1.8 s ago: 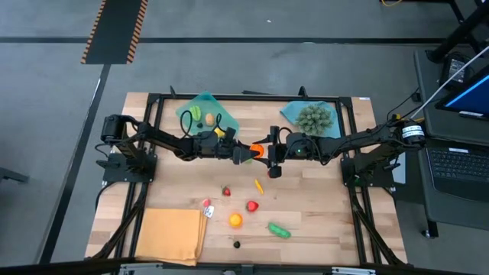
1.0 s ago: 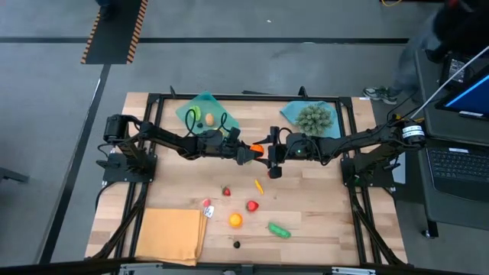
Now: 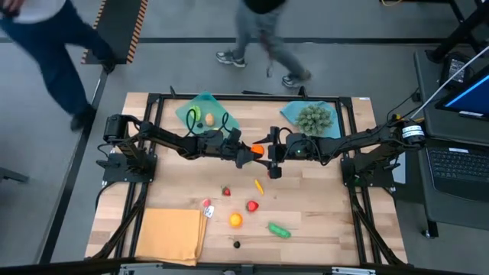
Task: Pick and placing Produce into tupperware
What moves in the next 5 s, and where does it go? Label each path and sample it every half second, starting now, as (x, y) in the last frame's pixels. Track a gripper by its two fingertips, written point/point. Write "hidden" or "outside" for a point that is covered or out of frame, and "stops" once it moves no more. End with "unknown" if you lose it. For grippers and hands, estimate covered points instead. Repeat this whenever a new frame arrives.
orange toy fruit: (258, 151) (255, 144) (253, 138) (245, 131) (222, 126) (213, 127) (210, 120) (204, 113) (202, 108) (201, 103) (202, 102)
robot's left gripper: (260, 153)/(262, 156) (260, 149)/(261, 153) (258, 143)/(259, 147) (249, 128)/(250, 134) (223, 122)/(225, 129) (217, 124)/(218, 131) (213, 117)/(216, 123) (206, 110)/(211, 116) (203, 108)/(208, 113) (200, 101)/(206, 106) (200, 101)/(205, 106)
robot's right gripper: (253, 159)/(253, 144) (254, 158)/(254, 142) (264, 150)/(266, 134) (270, 146)/(274, 131) (278, 152)/(280, 137) (280, 153)/(282, 138) (281, 146)/(283, 136) stops

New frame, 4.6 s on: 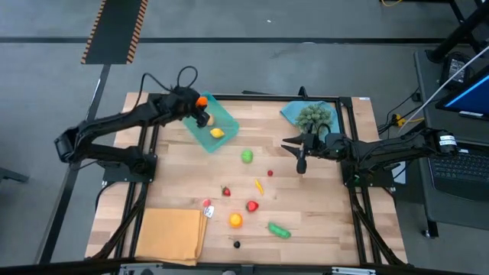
robot's left gripper: (200, 101)/(206, 106) (201, 103)/(206, 107) (204, 105)/(209, 109) (206, 106)/(211, 110) (205, 103)/(212, 108) (205, 96)/(212, 103) (206, 101)/(212, 111) (211, 137)/(214, 148) (215, 155)/(217, 168) (222, 168)/(223, 180) (223, 170)/(224, 181)
robot's right gripper: (281, 145)/(283, 141) (282, 144)/(283, 139) (282, 144)/(283, 139) (282, 144)/(283, 139) (282, 145)/(283, 140) (282, 145)/(283, 140) (282, 144)/(283, 139) (280, 156)/(281, 145) (280, 170)/(280, 155) (285, 175)/(285, 162) (280, 181)/(280, 169)

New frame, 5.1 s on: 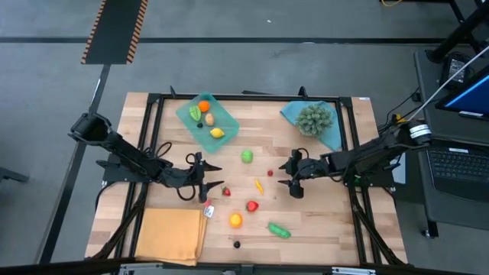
robot's right gripper: (278, 182)/(279, 170) (274, 182)/(275, 171) (271, 180)/(273, 168) (269, 178)/(270, 167) (269, 178)/(270, 169) (267, 179)/(268, 170) (268, 180)/(269, 171) stops

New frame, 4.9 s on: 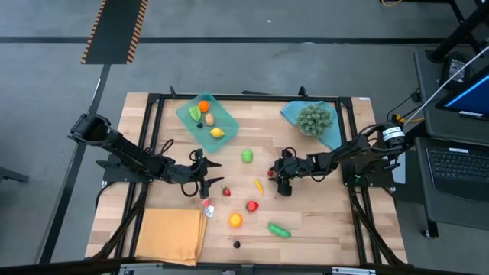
small dark red berry: (270, 173) (270, 173) (270, 173) (270, 173) (270, 173) (269, 175) (267, 160) (263, 155) (258, 151) (251, 148) (244, 145)
robot's left gripper: (222, 166)/(224, 177) (222, 166)/(224, 177) (222, 166)/(224, 177) (222, 166)/(224, 177) (222, 166)/(224, 177) (222, 166)/(224, 177) (223, 155)/(226, 166) (225, 146)/(227, 152) (229, 147)/(231, 150) (240, 147)/(241, 150) (242, 147)/(242, 150)
robot's right gripper: (272, 181)/(273, 172) (271, 179)/(272, 171) (270, 178)/(271, 172) (269, 179)/(270, 172) (269, 178)/(269, 173) (267, 178)/(268, 174) (265, 163)/(265, 159) (265, 153)/(265, 148) (250, 152)/(250, 147) (239, 149)/(239, 144) (239, 147)/(239, 143)

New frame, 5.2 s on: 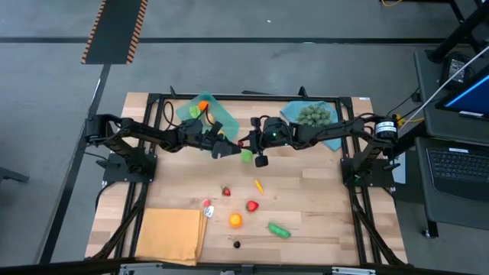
robot's left gripper: (241, 148)/(241, 152) (241, 147)/(241, 150) (239, 142)/(240, 145) (239, 139)/(241, 142) (240, 138)/(242, 141) (246, 139)/(248, 142) (246, 137)/(248, 139) (246, 137)/(247, 139) (245, 136)/(246, 137) (245, 137)/(246, 138) (242, 132)/(243, 133)
robot's right gripper: (240, 146)/(239, 142) (240, 139)/(240, 134) (239, 141)/(238, 137) (238, 144)/(238, 140) (238, 144)/(237, 140) (238, 142)/(237, 138) (239, 137)/(239, 133) (239, 137)/(239, 132) (238, 136)/(238, 131) (238, 138)/(238, 129) (238, 138)/(239, 124)

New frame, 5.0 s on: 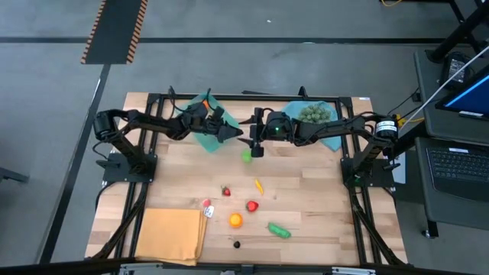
small dark red berry: hidden hidden hidden (222, 108) (209, 110) (203, 109) hidden hidden hidden hidden hidden
robot's left gripper: (242, 132)/(243, 133) (238, 123)/(239, 125) (236, 117)/(236, 119) (227, 107)/(228, 110) (212, 108)/(214, 112) (206, 107)/(209, 110) (202, 112)/(205, 115) (202, 113)/(205, 117) (201, 113)/(203, 116) (202, 119)/(205, 122) (204, 121)/(207, 124)
robot's right gripper: (238, 138)/(239, 124) (244, 137)/(246, 123) (252, 142)/(254, 128) (265, 143)/(267, 130) (273, 143)/(275, 130) stops

